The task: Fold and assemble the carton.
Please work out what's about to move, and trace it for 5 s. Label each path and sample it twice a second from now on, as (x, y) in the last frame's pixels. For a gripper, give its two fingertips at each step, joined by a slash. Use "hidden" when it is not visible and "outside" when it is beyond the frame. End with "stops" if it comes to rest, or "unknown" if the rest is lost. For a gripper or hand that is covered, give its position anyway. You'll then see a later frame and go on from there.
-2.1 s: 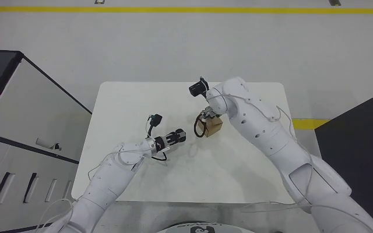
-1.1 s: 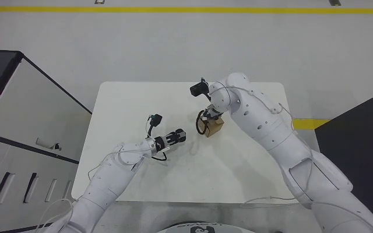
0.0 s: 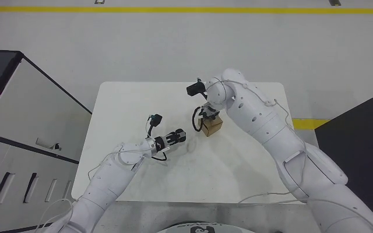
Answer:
robot's right gripper: (201, 121)/(212, 115) (203, 120)/(213, 116) (208, 119)/(210, 118) (206, 119)/(213, 115) (208, 118)/(214, 114) (211, 117)/(212, 117) (211, 120)/(212, 119) (204, 121)/(214, 116) (208, 117)/(208, 117) (210, 121)/(210, 121) (209, 120)/(210, 120)

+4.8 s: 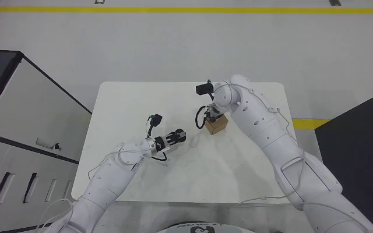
robot's left gripper: (186, 134)/(186, 134) (186, 134)/(186, 134) (186, 134)/(186, 134) (186, 134)/(186, 134) (186, 134)/(186, 133) (185, 131)/(201, 135) (187, 116)/(210, 134) (190, 113)/(213, 135) (198, 113)/(219, 137) stops
robot's right gripper: (209, 119)/(210, 119) (209, 118)/(210, 118) (209, 117)/(225, 117) (219, 115)/(234, 119) (247, 116)/(242, 122) stops

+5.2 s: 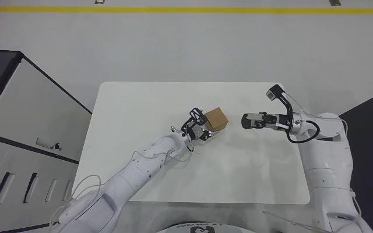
brown cardboard carton: (216, 121) (216, 121) (217, 121) (219, 121) (218, 122) (210, 127) (205, 128) (199, 130) (199, 124) (198, 119) (191, 109)
robot's left gripper: (199, 111)/(219, 134) (204, 110)/(222, 133) (206, 111)/(224, 134) (211, 113)/(223, 128) (209, 114)/(220, 131) (201, 120)/(213, 138) (195, 118)/(207, 139) (187, 120)/(200, 146) (187, 108)/(201, 145) (186, 104)/(201, 140) (175, 87)/(191, 126)

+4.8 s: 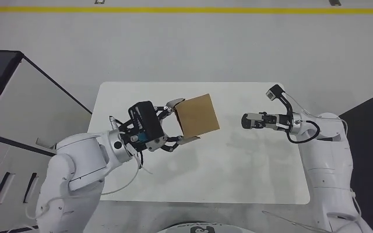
brown cardboard carton: (197, 116) (183, 98) (174, 91) (176, 95) (178, 93) (177, 91) (170, 85) (160, 84) (149, 76) (135, 58) (132, 54)
robot's left gripper: (183, 100)/(199, 136) (162, 66)/(177, 110) (161, 70)/(176, 111) (164, 81)/(175, 117) (172, 85)/(174, 100) (179, 99)/(161, 85) (176, 96)/(143, 66) (174, 105)/(141, 69) (168, 102)/(136, 62) (151, 85)/(120, 49) (152, 81)/(121, 48)

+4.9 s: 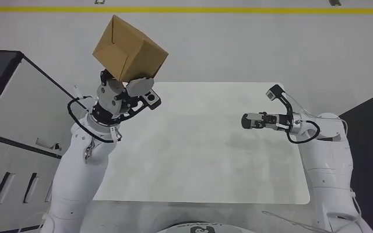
brown cardboard carton: (130, 51) (140, 68) (149, 84) (157, 99) (153, 107) (156, 108) (167, 105) (165, 105) (158, 103) (164, 88) (171, 75)
robot's left gripper: (148, 79)/(118, 47) (165, 92)/(132, 61) (172, 99)/(151, 83) (167, 107)/(137, 94) (167, 117)/(132, 104) (169, 120)/(131, 106) (176, 109)/(151, 102) (175, 110)/(148, 104) (169, 109)/(136, 101) (171, 89)/(155, 89) (168, 78)/(163, 81)

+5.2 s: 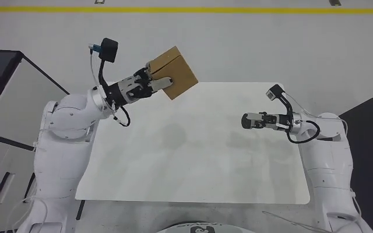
brown cardboard carton: (172, 73) (173, 75) (165, 70) (164, 79) (163, 88) (167, 99) (176, 113) (173, 117) (165, 119) (162, 108) (160, 95)
robot's left gripper: (164, 68)/(171, 81) (160, 63)/(177, 93) (150, 54)/(171, 90) (150, 67)/(168, 97) (151, 87)/(165, 99) (151, 95)/(163, 97) (172, 137)/(173, 108) (164, 143)/(167, 103) (155, 152)/(163, 105) (163, 133)/(165, 99) (150, 96)/(162, 95)

